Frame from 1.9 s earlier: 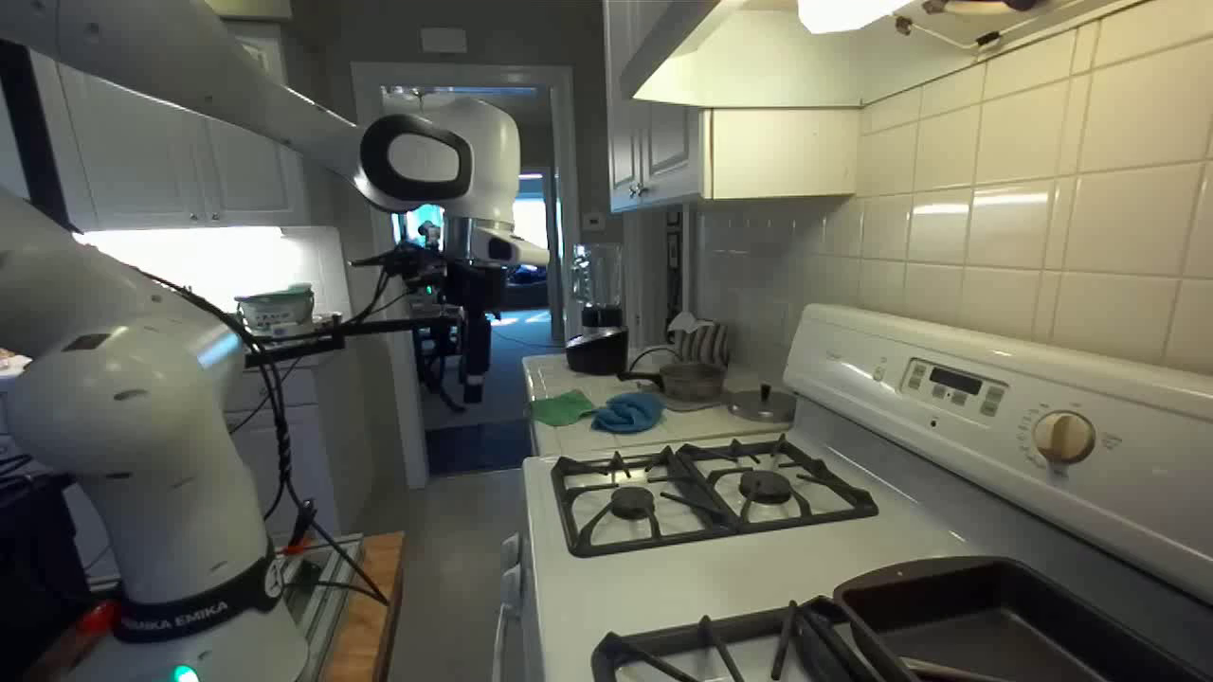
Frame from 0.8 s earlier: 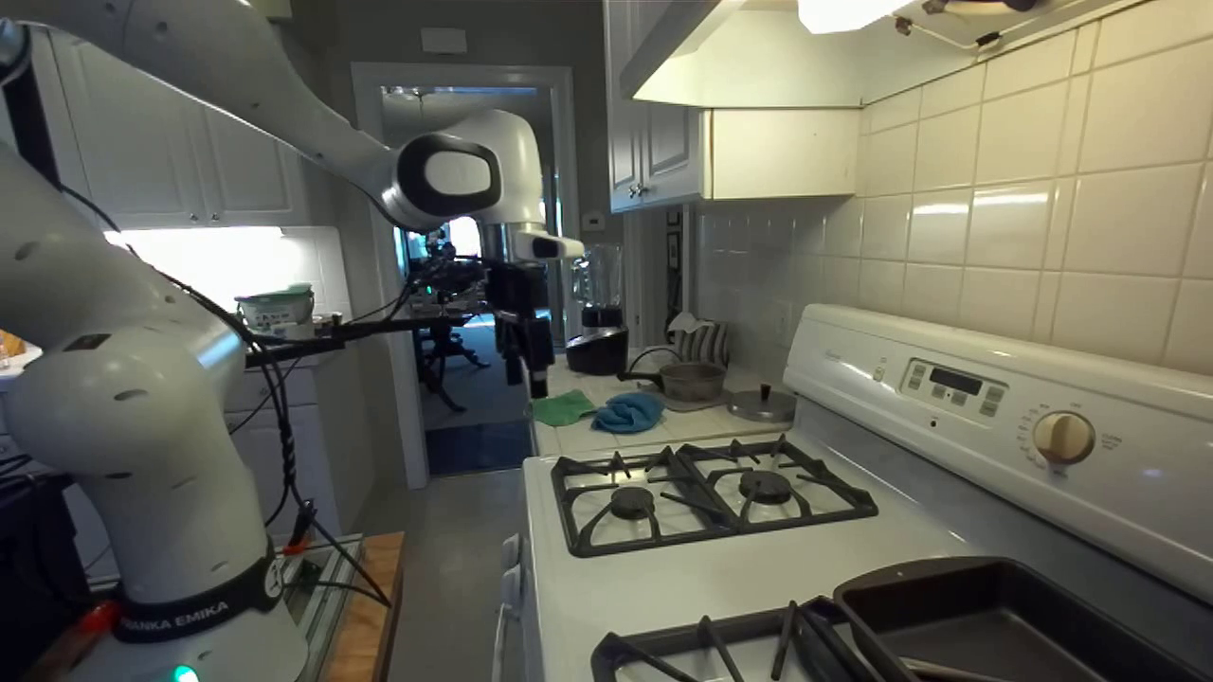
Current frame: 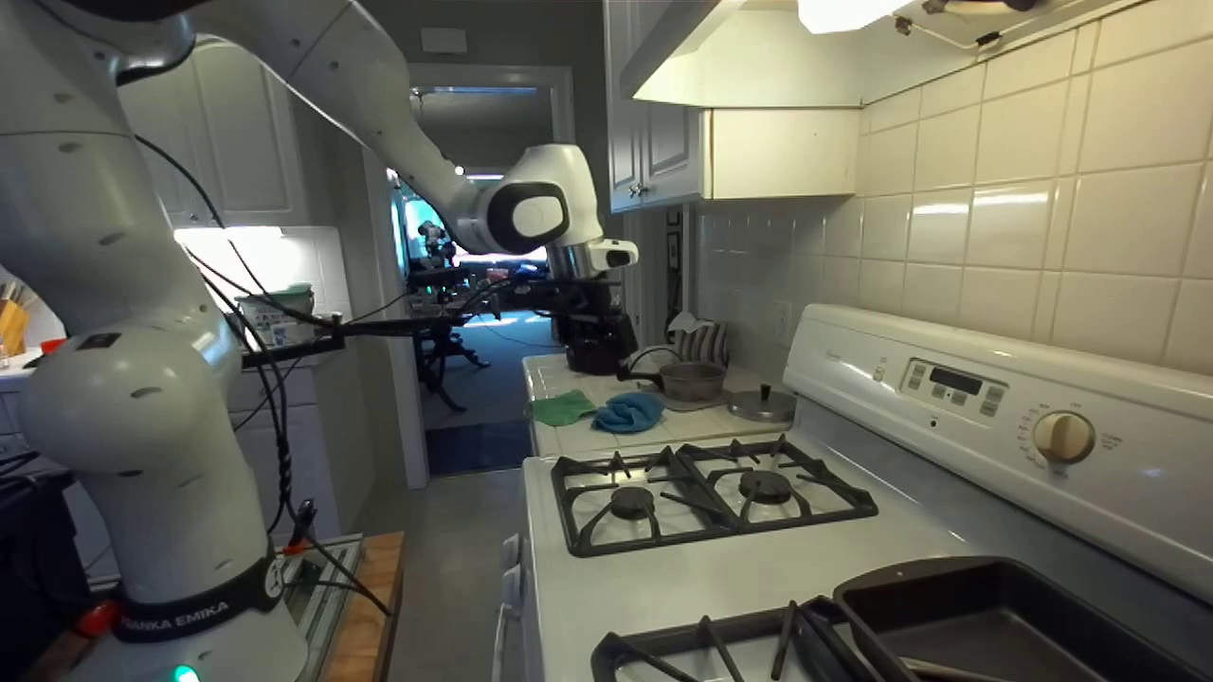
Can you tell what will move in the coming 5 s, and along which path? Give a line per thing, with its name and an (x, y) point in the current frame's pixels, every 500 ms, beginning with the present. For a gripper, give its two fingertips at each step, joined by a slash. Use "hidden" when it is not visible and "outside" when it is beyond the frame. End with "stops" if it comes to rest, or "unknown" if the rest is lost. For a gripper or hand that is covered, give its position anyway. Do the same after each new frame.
gripper: (624, 378)/(587, 369) (621, 387)/(585, 376) (555, 382)/(526, 377) (551, 380)/(522, 376) (551, 380)/(522, 375) (558, 381)/(529, 376) (601, 383)/(570, 380) (634, 385)/(599, 381) (643, 394)/(610, 387) (640, 401)/(609, 391) (633, 407)/(606, 400)

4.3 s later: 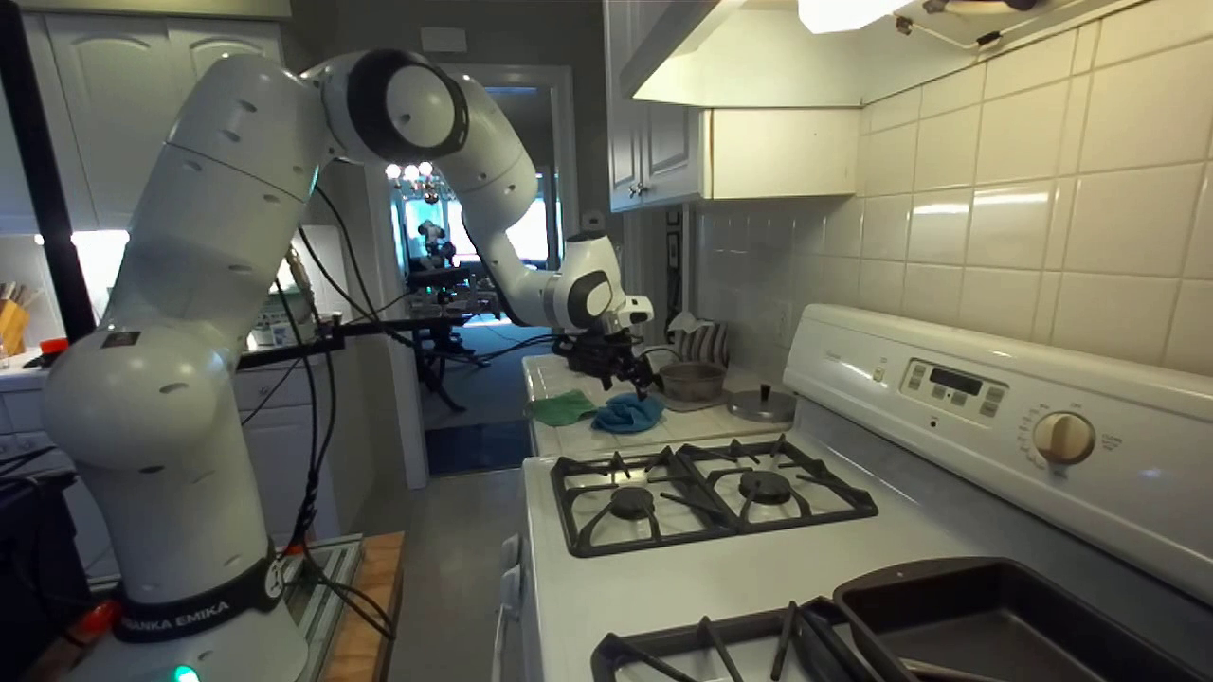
gripper: (642, 398)/(610, 388) (636, 405)/(605, 396) (625, 407)/(608, 404) (603, 377)/(602, 376) (632, 384)/(614, 385) (643, 396)/(607, 397) (642, 410)/(606, 411) (646, 414)/(610, 415) (649, 421)/(615, 422) (633, 415)/(618, 414) (609, 393)/(605, 393)

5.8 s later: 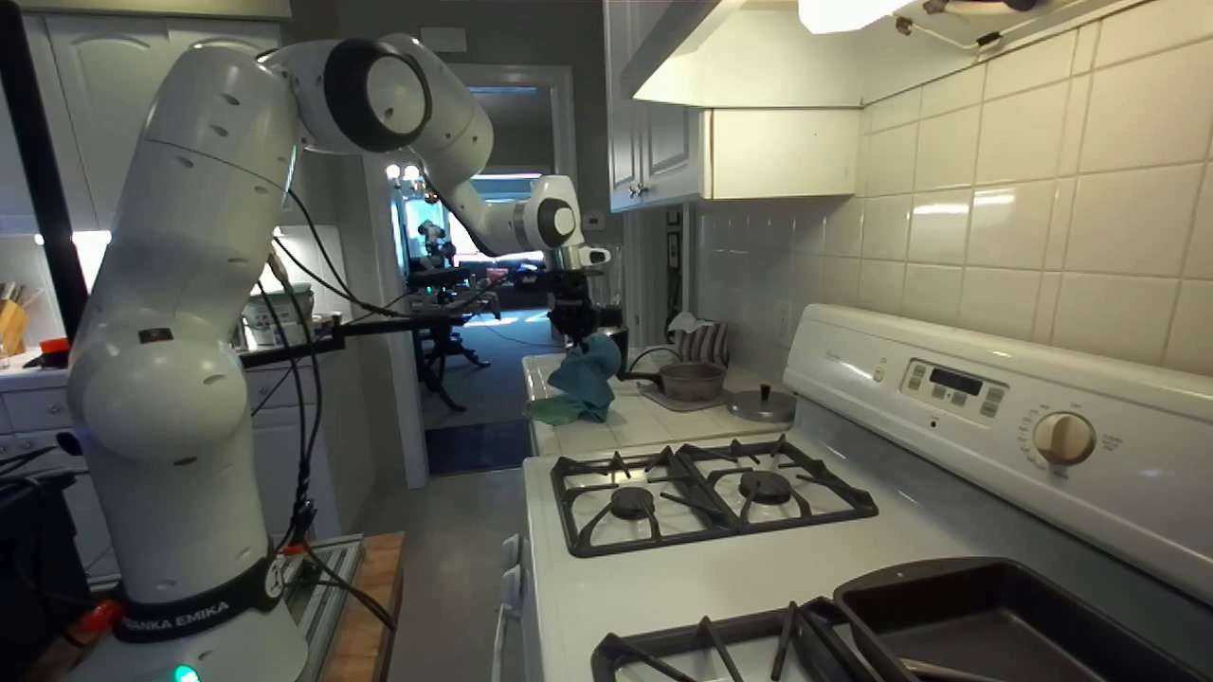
blue cloth: (586, 377) (583, 370) (585, 365) (593, 351) (598, 324) (603, 297) (602, 269) (595, 239) (592, 207) (581, 174) (568, 127)
gripper: (585, 352)/(582, 352) (581, 339)/(578, 339) (580, 339)/(576, 339) (602, 316)/(598, 317) (615, 285)/(612, 287) (607, 260)/(605, 262) (591, 231)/(590, 233) (585, 195)/(584, 198) (579, 167)/(579, 171) (565, 130)/(567, 135) (542, 79)/(545, 85)

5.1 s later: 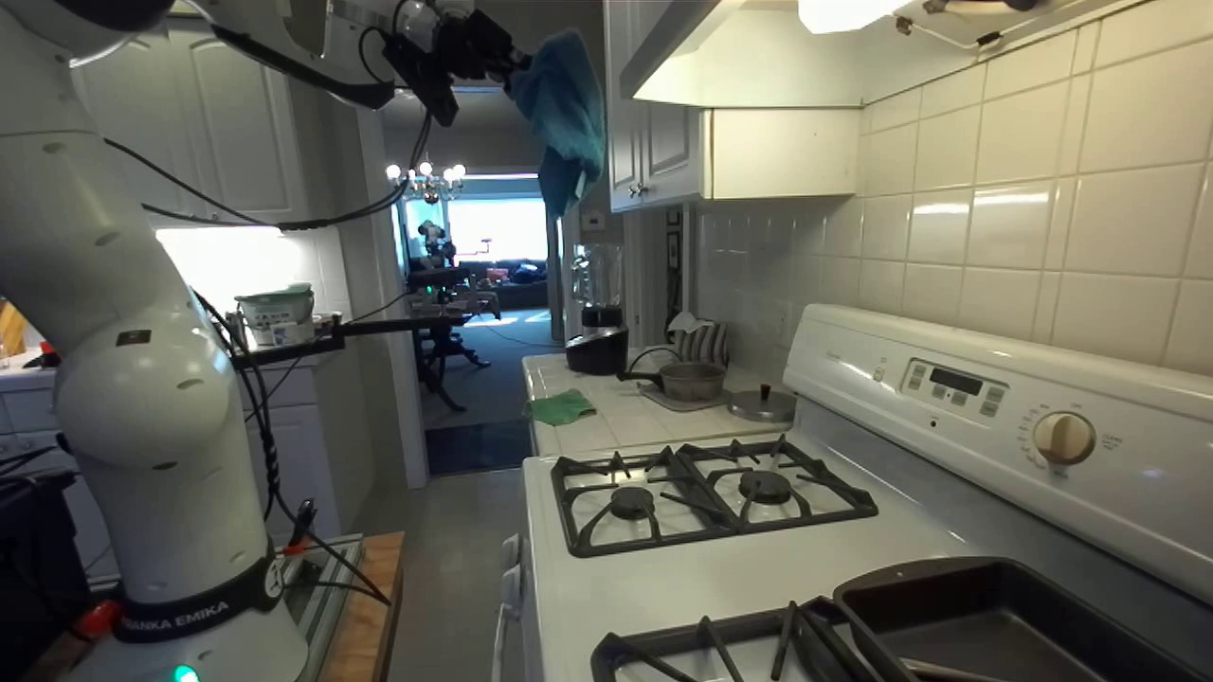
blue cloth: (565, 114) (564, 76) (574, 57) (572, 59) (572, 59) (585, 38) (599, 15) (627, 2) hidden hidden hidden
gripper: (539, 64)/(542, 70) (538, 6)/(543, 12) outside outside outside outside outside outside outside outside outside

